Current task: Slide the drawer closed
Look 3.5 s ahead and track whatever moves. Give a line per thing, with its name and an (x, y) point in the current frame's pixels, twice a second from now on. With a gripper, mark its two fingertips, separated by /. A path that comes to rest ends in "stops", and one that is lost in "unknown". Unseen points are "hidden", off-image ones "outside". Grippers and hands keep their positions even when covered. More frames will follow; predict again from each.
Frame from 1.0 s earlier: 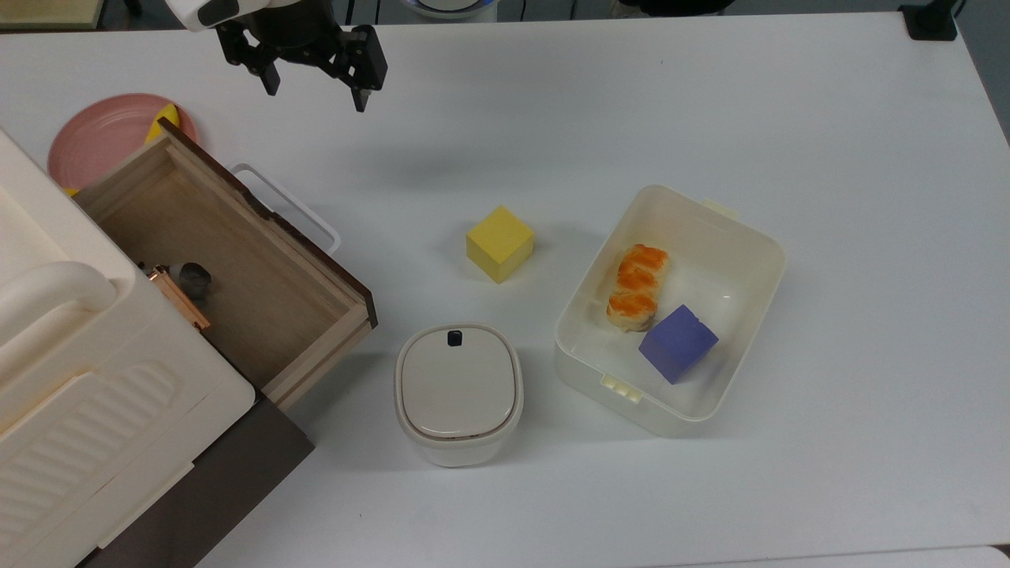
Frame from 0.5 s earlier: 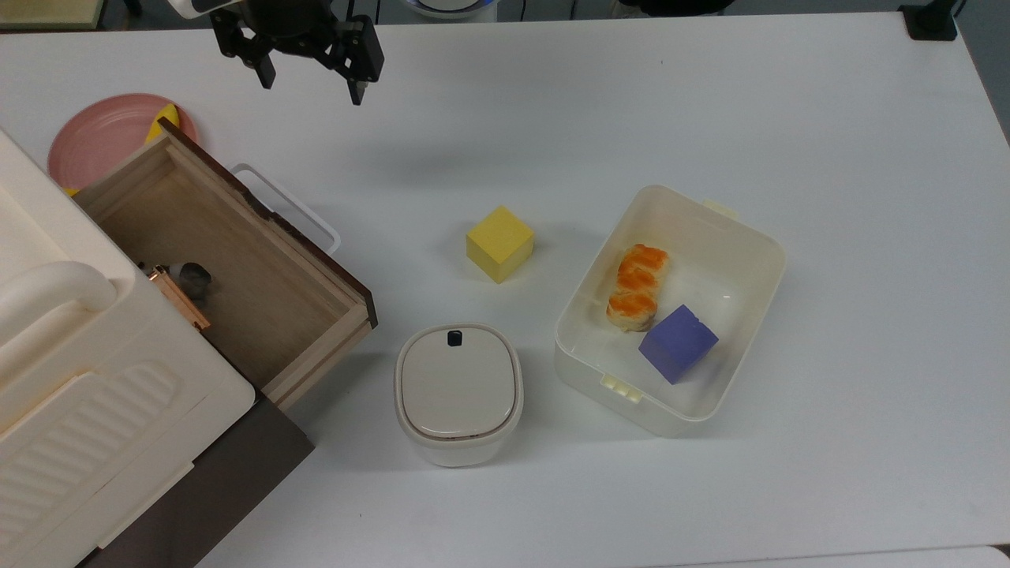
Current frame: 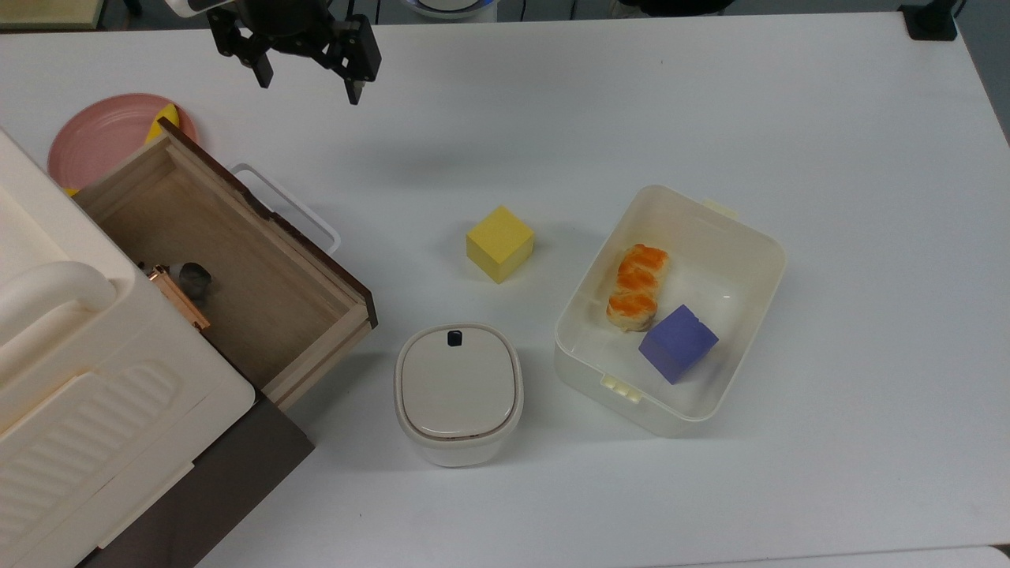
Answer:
wooden drawer with white handle: (205, 275) (205, 275) (205, 275) (201, 279) (181, 299) (115, 357) (106, 366) (106, 366)
gripper: (272, 83)/(353, 97) (302, 94)/(329, 103) (315, 147)/(316, 147) (303, 197)/(304, 198) (286, 230)/(287, 230) (212, 267)/(213, 268) (206, 272)/(207, 273) (240, 148)/(295, 163)

